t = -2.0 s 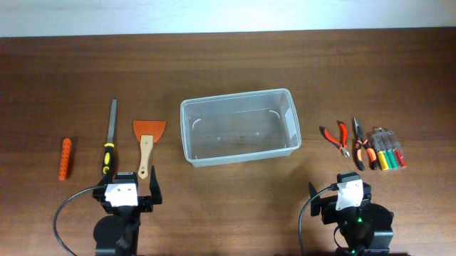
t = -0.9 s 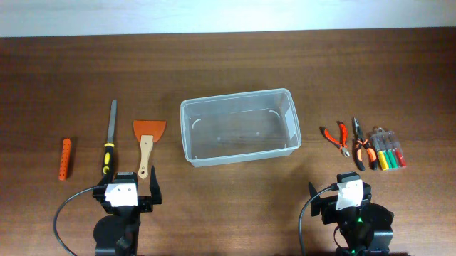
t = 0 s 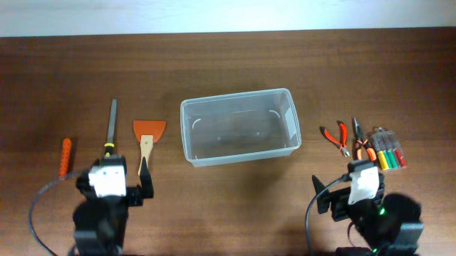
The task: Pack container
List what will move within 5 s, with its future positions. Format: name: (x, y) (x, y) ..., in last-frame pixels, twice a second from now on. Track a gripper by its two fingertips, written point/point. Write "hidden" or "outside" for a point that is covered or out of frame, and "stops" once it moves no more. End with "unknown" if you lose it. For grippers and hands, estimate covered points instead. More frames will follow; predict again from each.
orange scraper with wooden handle: (148, 145) (148, 145) (148, 145) (148, 145) (147, 144) (146, 142) (196, 112) (226, 101) (227, 116) (227, 128) (227, 128)
robot's left gripper: (100, 160)/(143, 158) (105, 126)/(146, 126) (123, 145)/(158, 147) (128, 151)/(159, 151) (136, 147)/(156, 147) (141, 142)/(150, 142) (159, 62)/(169, 66) (222, 102)/(223, 112) (225, 110)/(228, 130) (142, 70)/(173, 95) (86, 137)/(112, 134)
robot's right gripper: (314, 177)/(351, 166) (317, 136)/(354, 131) (317, 134)/(350, 145) (320, 138)/(353, 149) (320, 140)/(353, 152) (320, 144)/(353, 156) stops

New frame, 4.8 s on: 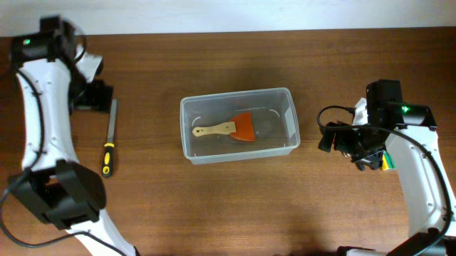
metal file with black and yellow handle: (110, 140) (110, 140) (111, 140) (105, 117) (175, 95) (244, 100) (237, 110) stops
robot's left gripper: (78, 114)/(109, 115) (99, 149)/(124, 147) (106, 153)/(121, 151) (109, 151)/(114, 150) (176, 49)/(181, 52) (223, 109)/(224, 114) (222, 91)/(231, 120) (45, 63)/(93, 76) (51, 148)/(82, 145) (59, 156)/(84, 154) (74, 154)/(76, 154)

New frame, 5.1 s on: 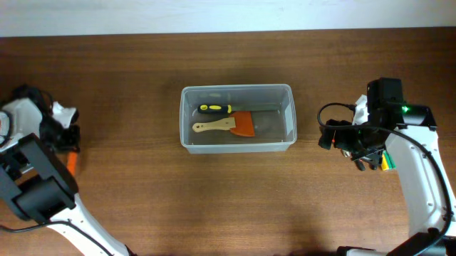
clear plastic container: (238, 119) (238, 117) (238, 116) (239, 113) (239, 110) stops
orange socket holder strip: (73, 156) (133, 138) (193, 120) (240, 106) stops
small red cutting pliers: (338, 139) (338, 139) (338, 139) (338, 139) (338, 139) (338, 139) (338, 139) (338, 139) (338, 140) (341, 145) (353, 100)
robot's left gripper: (77, 148)/(79, 148) (182, 33)/(184, 36) (240, 95)/(240, 97) (242, 82)/(249, 112) (97, 24)/(142, 40) (20, 108)/(60, 94) (9, 118)/(48, 100) stops
robot's right gripper: (320, 143)/(354, 154) (329, 141)/(361, 156) (376, 147)/(400, 176) (375, 145)/(398, 173) (354, 132)/(383, 148) (326, 135)/(357, 132) (325, 139)/(347, 135) (323, 140)/(340, 137) (325, 143)/(334, 141) (331, 143)/(332, 143) (340, 94)/(341, 93)

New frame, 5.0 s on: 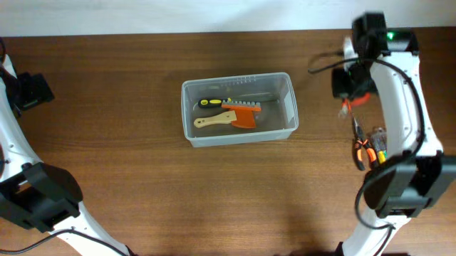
small red cutting pliers: (353, 100) (242, 108) (226, 123) (223, 128) stops
orange and black needle-nose pliers: (363, 146) (363, 146) (363, 146) (363, 146) (363, 146) (363, 146) (363, 146) (364, 147) (370, 112) (281, 110) (245, 113)
robot's right gripper: (340, 94)/(341, 93) (224, 93)/(225, 92) (218, 133)/(218, 129) (258, 89)/(277, 65) (379, 92)/(409, 97) (348, 142)/(367, 147) (346, 158)/(362, 161) (353, 159)/(359, 160) (352, 127)/(353, 127) (253, 94)/(254, 94) (250, 121)/(251, 117)

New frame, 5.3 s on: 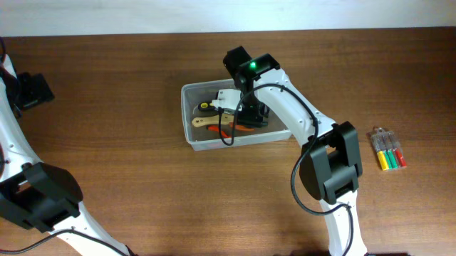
robot's right gripper: (249, 126)/(252, 107) (340, 57)/(374, 37) (392, 109)/(428, 112) (379, 137)/(411, 137) (377, 147)/(403, 148) (374, 152)/(405, 162) (370, 146)/(394, 161) (372, 152)/(401, 171) (373, 144)/(400, 157) (373, 141)/(403, 152) (372, 142)/(403, 152)

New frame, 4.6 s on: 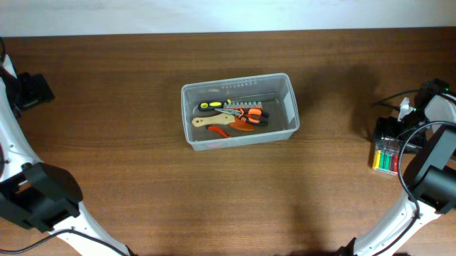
clear pack of colourful screwdrivers: (388, 154) (388, 154) (388, 154) (387, 154) (386, 154) (385, 154) (384, 159) (385, 134) (308, 77) (244, 113) (244, 123)
robot's right gripper: (373, 141)/(404, 151) (372, 142)/(403, 152) (371, 143)/(399, 152) (369, 144)/(398, 154) (370, 147)/(396, 156) (372, 147)/(394, 156) (372, 151)/(390, 159) (372, 123)/(390, 130) (275, 64)/(293, 53) (227, 118)/(232, 102) (223, 99)/(242, 70)

